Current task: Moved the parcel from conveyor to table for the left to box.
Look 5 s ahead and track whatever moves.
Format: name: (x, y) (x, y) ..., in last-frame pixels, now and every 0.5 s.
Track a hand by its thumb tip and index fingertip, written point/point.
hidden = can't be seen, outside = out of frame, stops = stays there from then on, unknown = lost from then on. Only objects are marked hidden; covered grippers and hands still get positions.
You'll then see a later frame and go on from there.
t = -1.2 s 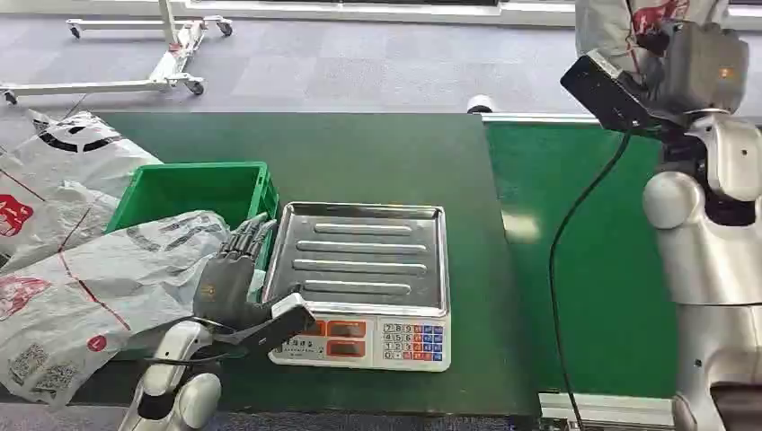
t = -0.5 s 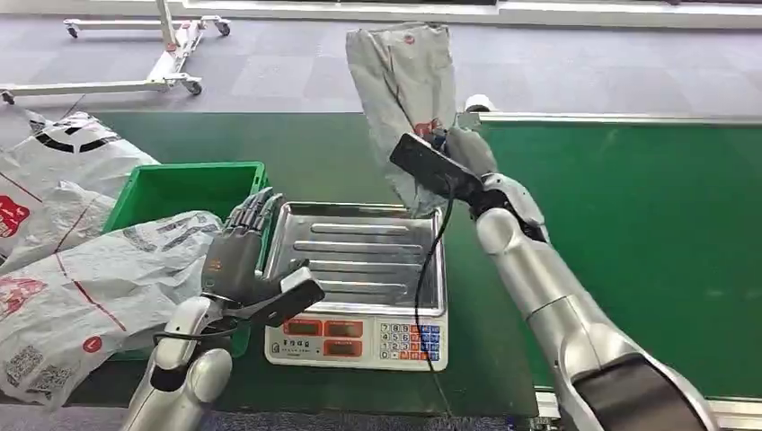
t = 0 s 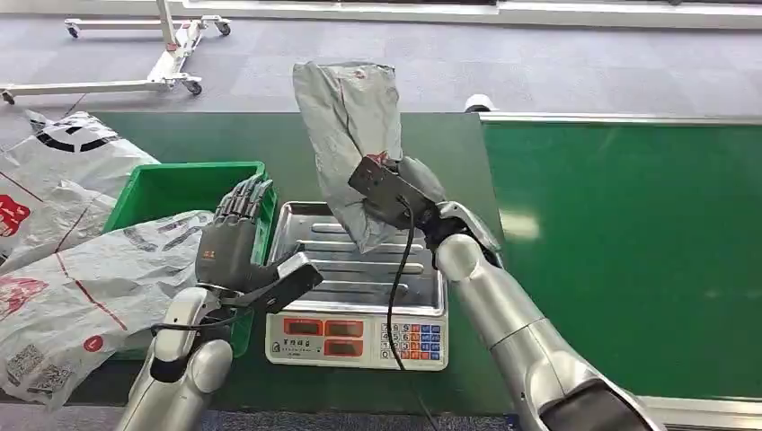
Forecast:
small grey plastic parcel with red print: (352, 145) (338, 186) (324, 228) (330, 233) (341, 236) (341, 236) (345, 236) (345, 236) (346, 236) (354, 241) (362, 247)
large white mailer bag with QR codes: (93, 298) (93, 298) (93, 298) (93, 298) (93, 298) (94, 297) (99, 287) (95, 260) (95, 264) (99, 268) (104, 270)
left robot hand: (301, 245)/(272, 181) (295, 244)/(263, 181) (289, 243)/(255, 181) (283, 250)/(250, 188) (274, 257)/(243, 195) (271, 257)/(242, 190) (293, 243)/(276, 172) (305, 211)/(318, 139) (302, 221)/(331, 161) (305, 250)/(333, 205) (317, 259)/(339, 223)
right robot hand: (373, 200)/(386, 164) (358, 231)/(373, 195) (343, 263)/(360, 225) (360, 230)/(364, 182) (408, 148)/(410, 100) (459, 68)/(459, 23) (531, 71)/(549, 19) (563, 148)/(577, 95) (559, 175)/(572, 123) (562, 185)/(574, 133) (560, 195)/(574, 140)

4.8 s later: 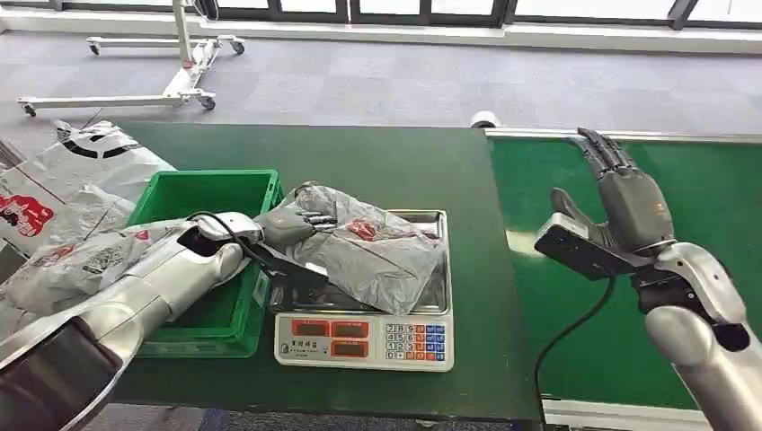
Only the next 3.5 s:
small grey plastic parcel with red print: (360, 246) (367, 249) (368, 250) (316, 175) (265, 100) (192, 118) (144, 208) (148, 232)
large white mailer bag with QR codes: (102, 269) (106, 270) (106, 273) (108, 274) (111, 276) (101, 292) (97, 319) (104, 329)
left robot hand: (312, 262)/(337, 224) (324, 255)/(342, 223) (326, 257)/(343, 223) (268, 184)/(280, 146) (209, 110)/(218, 69) (132, 130)/(140, 86) (89, 226)/(99, 184) (100, 261)/(116, 214)
right robot hand: (556, 189)/(568, 138) (567, 202)/(582, 144) (562, 206)/(575, 149) (572, 214)/(585, 159) (583, 223)/(596, 170) (600, 245)/(611, 191) (616, 266)/(630, 211) (620, 269)/(637, 212)

